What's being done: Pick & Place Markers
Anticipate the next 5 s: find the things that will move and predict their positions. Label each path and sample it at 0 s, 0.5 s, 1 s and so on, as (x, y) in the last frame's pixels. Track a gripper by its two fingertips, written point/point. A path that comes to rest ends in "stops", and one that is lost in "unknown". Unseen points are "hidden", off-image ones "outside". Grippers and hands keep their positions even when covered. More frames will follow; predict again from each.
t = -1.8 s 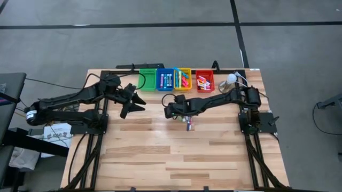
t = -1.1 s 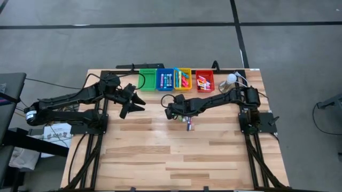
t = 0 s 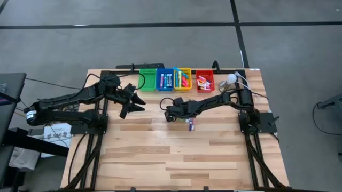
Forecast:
thick white marker with green cap: (185, 112) (170, 101) (158, 87) (156, 74) (159, 70) (160, 72) (162, 75) (163, 77) stops
robot's left gripper: (146, 105)/(145, 110) (146, 105)/(145, 110) (146, 105)/(144, 110) (146, 105)/(144, 110) (146, 95)/(146, 100) (144, 86)/(145, 90) stops
robot's right gripper: (176, 113)/(177, 112) (168, 105)/(170, 105) (154, 85)/(155, 84) (153, 75)/(154, 74) (159, 67)/(161, 66) (163, 62)/(165, 62) (162, 70)/(164, 69) (162, 71)/(165, 70) (159, 73)/(165, 72) (170, 78)/(175, 76) (180, 100)/(184, 97)

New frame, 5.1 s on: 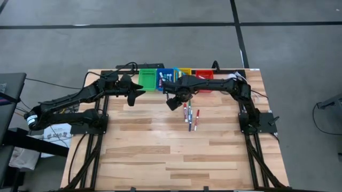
thick white marker with red cap: (186, 113) (186, 113) (186, 113) (186, 113) (185, 113) (185, 114) (181, 113) (177, 106) (172, 90) (167, 73) (167, 75)
robot's left gripper: (144, 88)/(145, 92) (144, 88)/(145, 92) (144, 88)/(145, 92) (144, 88)/(145, 92) (144, 88)/(145, 92) (144, 88)/(145, 92) (144, 88)/(145, 92) (144, 88)/(145, 92) (145, 93)/(145, 97) stops
robot's right gripper: (180, 103)/(184, 100) (184, 108)/(188, 106) (182, 109)/(186, 107) (181, 109)/(186, 107) (182, 113)/(187, 110) (182, 115)/(184, 114) (182, 115)/(184, 114) (172, 105)/(174, 104) (164, 82)/(165, 81) (163, 68)/(165, 67) (163, 72)/(165, 71)

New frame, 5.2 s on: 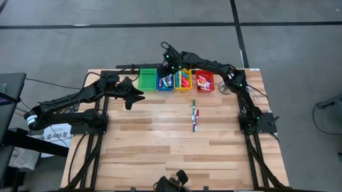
robot's left gripper: (144, 94)/(145, 98) (144, 94)/(145, 98) (144, 95)/(145, 99) (145, 97)/(145, 101) (145, 98)/(145, 103) (146, 101)/(146, 105) (146, 104)/(146, 109) (146, 110)/(145, 115) stops
robot's right gripper: (164, 73)/(166, 72) (163, 75)/(167, 73) (168, 75)/(172, 73) (177, 80)/(180, 78) (196, 81)/(197, 80) (206, 106)/(206, 106) (198, 119)/(199, 119) (199, 114)/(199, 114) (196, 112)/(196, 112) (195, 115)/(197, 115) (197, 115)/(199, 115)

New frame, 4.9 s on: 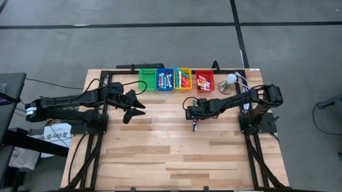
thin marker with green cap: (193, 110) (193, 110) (185, 106) (181, 98) (178, 93) hidden hidden hidden hidden hidden hidden
thin marker with blue cap: (194, 121) (194, 121) (189, 123) (182, 123) (176, 122) (172, 122) (168, 122) (169, 122) stops
thin marker with red cap: (197, 120) (197, 120) (200, 122) (199, 121) (191, 117) (175, 107) (158, 98) stops
robot's left gripper: (146, 109)/(145, 114) (146, 109)/(145, 114) (146, 108)/(145, 113) (146, 108)/(145, 113) (146, 108)/(145, 113) (151, 109)/(147, 113) (156, 111)/(154, 114) (159, 105)/(156, 110) (160, 102)/(157, 108) (159, 104)/(159, 105) (159, 104)/(159, 105)
robot's right gripper: (196, 115)/(199, 115) (197, 115)/(199, 115) (198, 118)/(200, 118) (200, 119)/(200, 119) (188, 104)/(189, 104) (173, 83)/(173, 83) (157, 92)/(158, 92) stops

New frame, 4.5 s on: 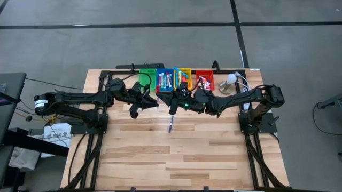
thin marker with red cap: (158, 99) (158, 99) (158, 99) (157, 98) (152, 89) (147, 81) stops
robot's left gripper: (159, 104)/(159, 105) (159, 104)/(159, 105) (159, 104)/(158, 105) (159, 102)/(158, 104) (156, 99)/(156, 100) (150, 84)/(150, 85) (145, 71)/(146, 71) (146, 78)/(148, 79) (147, 79)/(148, 80) (154, 87)/(154, 88) (156, 95)/(156, 97)
robot's right gripper: (157, 93)/(157, 92) (157, 94)/(157, 92) (155, 101)/(157, 97) (155, 103)/(157, 97) (155, 103)/(157, 97) (155, 105)/(157, 99) (160, 110)/(163, 106) (161, 110)/(165, 106) (161, 110)/(165, 106) (169, 118)/(174, 114) (175, 123)/(178, 117)

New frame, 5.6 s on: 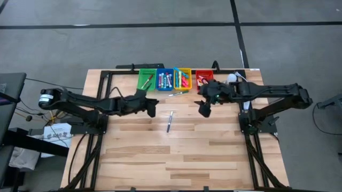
robot's left gripper: (157, 100)/(159, 101) (168, 106)/(170, 107) (169, 114)/(171, 115) (169, 116)/(172, 117) (172, 117)/(175, 119) (171, 119)/(174, 120) (169, 116)/(173, 117) (169, 119)/(172, 121) (169, 120)/(171, 121) (171, 117)/(172, 117) (163, 94)/(164, 94)
robot's right gripper: (195, 102)/(198, 95) (199, 106)/(201, 98) (199, 106)/(202, 98) (199, 111)/(201, 103) (205, 104)/(207, 96) (211, 101)/(214, 93) (209, 102)/(212, 94) (209, 102)/(212, 94) (208, 102)/(212, 94) (208, 102)/(211, 94) (201, 100)/(204, 92)

